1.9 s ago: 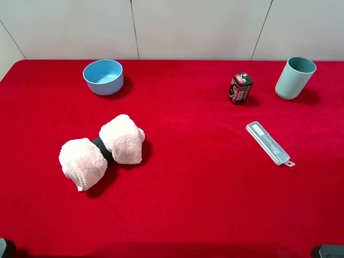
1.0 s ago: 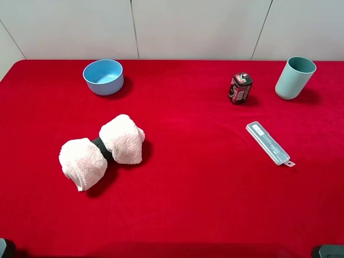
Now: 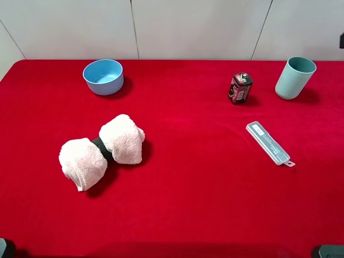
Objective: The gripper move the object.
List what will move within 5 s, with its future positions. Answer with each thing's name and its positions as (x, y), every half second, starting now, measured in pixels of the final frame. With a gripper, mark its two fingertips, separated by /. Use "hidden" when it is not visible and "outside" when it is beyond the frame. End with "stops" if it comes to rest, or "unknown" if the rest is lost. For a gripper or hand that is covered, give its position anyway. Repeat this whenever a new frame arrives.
pale teal cup: (295, 78) (295, 78) (295, 78) (295, 78) (295, 78) (295, 78) (297, 76) (301, 71) (305, 65) (310, 58) (315, 41)
black robot gripper: (340, 47)/(343, 58) (312, 37)/(343, 46) (305, 47)/(343, 56) (310, 62)/(342, 70) (301, 69)/(335, 77) (294, 78)/(322, 86) (301, 78)/(315, 82) (307, 74)/(317, 77) (313, 69)/(320, 72) (319, 63)/(323, 66) (326, 46)/(331, 49)

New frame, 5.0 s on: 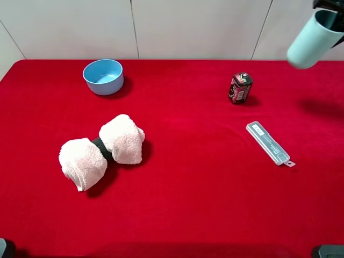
pale teal cup: (315, 39) (263, 24) (208, 20) (168, 27) (151, 43) (141, 59) (145, 69) (145, 68) (146, 70) stops
black robot gripper: (327, 45)/(332, 48) (277, 24)/(282, 25) (223, 17)/(227, 19) (181, 27)/(185, 27) (162, 42)/(167, 43) (152, 58)/(156, 58) (155, 66)/(159, 67) (155, 66)/(159, 66) (156, 67)/(160, 68) (153, 69)/(161, 68) (147, 66)/(164, 62)

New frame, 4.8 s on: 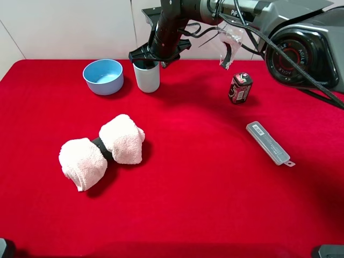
black robot gripper: (149, 70)/(164, 67) (144, 59)/(165, 54) (146, 49)/(173, 42) (153, 35)/(184, 28) (144, 10)/(178, 8) (194, 22)/(233, 11) (233, 41)/(275, 28) (272, 81)/(332, 70) outside outside outside

